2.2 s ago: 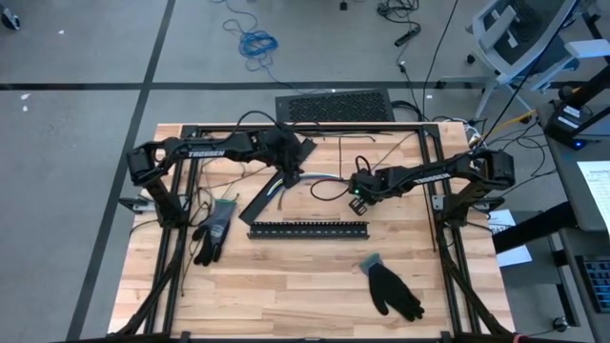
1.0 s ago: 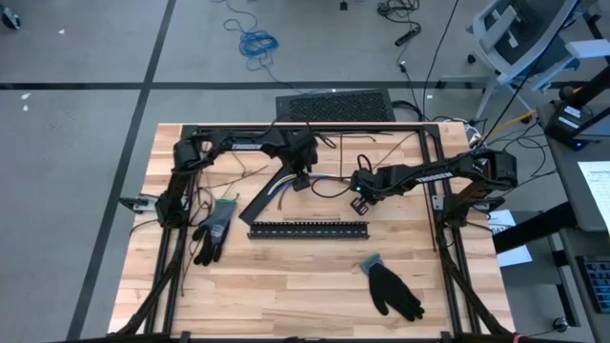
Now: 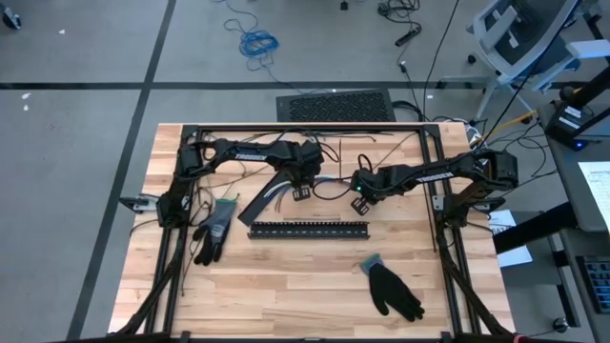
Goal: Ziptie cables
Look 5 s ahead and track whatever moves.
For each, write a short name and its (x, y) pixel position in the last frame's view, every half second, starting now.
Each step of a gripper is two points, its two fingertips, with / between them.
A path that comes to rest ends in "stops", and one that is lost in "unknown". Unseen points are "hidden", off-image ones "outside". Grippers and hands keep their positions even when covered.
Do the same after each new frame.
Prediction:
flat black duct cover: (276, 182) (275, 182) (274, 183) (270, 183) (265, 179) stops
robot's left gripper: (298, 181)/(299, 183) (288, 182)/(290, 189) (282, 182)/(284, 191) (276, 184)/(278, 192) (277, 188)/(277, 189) (279, 185)/(280, 186) (280, 178)/(280, 179) (289, 183)/(289, 184) (288, 189)/(288, 191) (288, 183)/(290, 190) (294, 183)/(296, 190)
robot's right gripper: (370, 196)/(370, 196) (370, 196)/(370, 196) (371, 196)/(371, 196) (371, 195)/(371, 195) (371, 195)/(371, 195) (371, 194)/(371, 194) (371, 188)/(371, 188) stops

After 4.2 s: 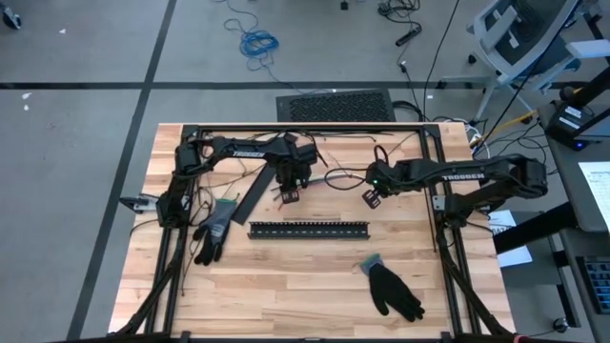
robot's left gripper: (287, 189)/(288, 193) (295, 177)/(297, 185) (296, 182)/(298, 189) (301, 185)/(303, 192) (298, 183)/(301, 191) (298, 185)/(300, 193) (300, 189)/(302, 196) (302, 187)/(304, 195) (311, 171)/(313, 179) stops

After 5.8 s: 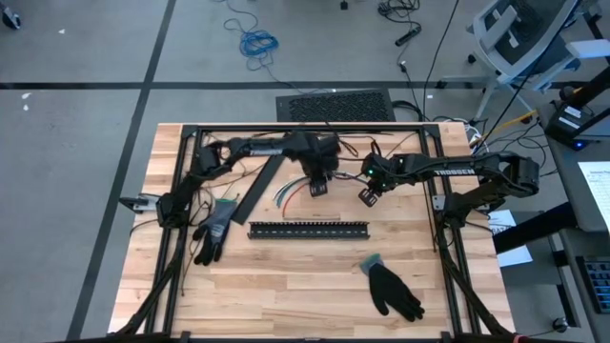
robot's left gripper: (319, 177)/(321, 185) (317, 165)/(320, 173) (312, 164)/(314, 172) (313, 169)/(315, 176) (310, 162)/(312, 170) (317, 135)/(321, 143) (300, 142)/(305, 160) (303, 169)/(307, 184) (303, 162)/(309, 178) (300, 171)/(310, 184) (297, 172)/(306, 186)

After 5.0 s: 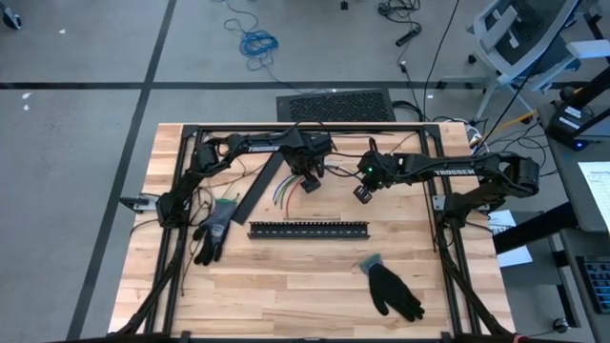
multicolored cable bundle: (316, 171) (316, 172) (315, 176) (314, 180) (314, 183) (316, 184) (318, 182) (320, 177) stops
robot's left gripper: (297, 172)/(306, 186) (301, 180)/(303, 185) (299, 184)/(300, 185) (295, 184)/(295, 185) (297, 185)/(298, 187) (289, 197)/(290, 199) (295, 198)/(296, 200) (299, 191)/(299, 194) (301, 193)/(304, 201) (303, 180)/(309, 190) (309, 181)/(316, 191)

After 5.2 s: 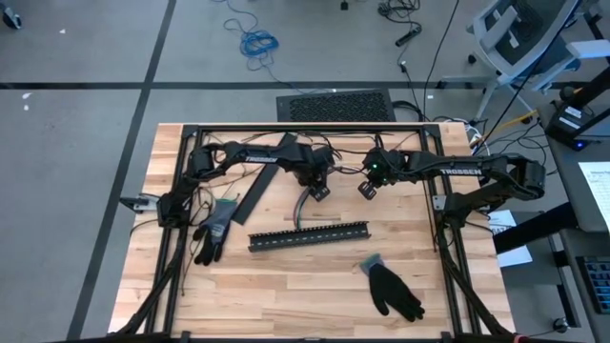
multicolored cable bundle: (322, 174) (323, 172) (324, 170) (324, 168) (322, 167) (319, 165) (317, 160) (316, 151) (302, 165) (292, 177) (283, 187)
black zip tie: (332, 155) (332, 154) (332, 154) (331, 156) (328, 159) (325, 162) (324, 167) (324, 171) (317, 195) (316, 204) (316, 207)
robot's left gripper: (305, 184)/(313, 193) (300, 190)/(306, 198) (296, 189)/(301, 197) (294, 192)/(300, 200) (298, 197)/(299, 197) (296, 190)/(297, 191) (282, 174)/(282, 175) (277, 168)/(277, 169) (262, 183)/(263, 184) (249, 193)/(250, 194) (244, 208)/(244, 209)
robot's right gripper: (368, 176)/(368, 176) (368, 176)/(368, 176) (370, 164)/(370, 164) (371, 163)/(371, 163) (371, 163)/(371, 162) (364, 162)/(364, 162) (357, 157)/(357, 156) (357, 161)/(357, 161) (350, 185)/(350, 184) (339, 198)/(339, 198) (326, 214)/(326, 214)

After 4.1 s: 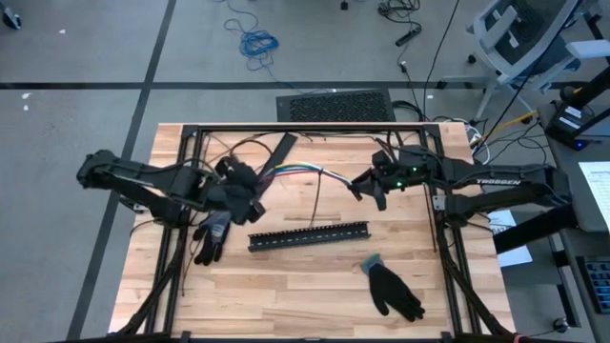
multicolored cable bundle: (299, 169) (290, 179) (281, 189) (272, 203) (263, 218) (260, 220) (258, 219) (256, 218) (256, 222) stops
black zip tie: (315, 201) (316, 204) (316, 208) (290, 225) (264, 243) (257, 254) (255, 263) (253, 272) stops
robot's left gripper: (260, 181)/(261, 182) (246, 199)/(247, 200) (244, 202)/(245, 203) (230, 206)/(231, 207) (218, 231)/(219, 232) (224, 221)/(225, 222) (232, 211)/(233, 212) (238, 226)/(239, 227) (236, 234)/(237, 234) (226, 232)/(226, 233) (220, 239)/(221, 240)
robot's right gripper: (347, 186)/(348, 186) (336, 203)/(336, 203) (323, 213)/(323, 213) (308, 224)/(308, 224) (309, 235)/(309, 235) (306, 231)/(306, 231) (302, 232)/(302, 231) (293, 246)/(293, 246) stops

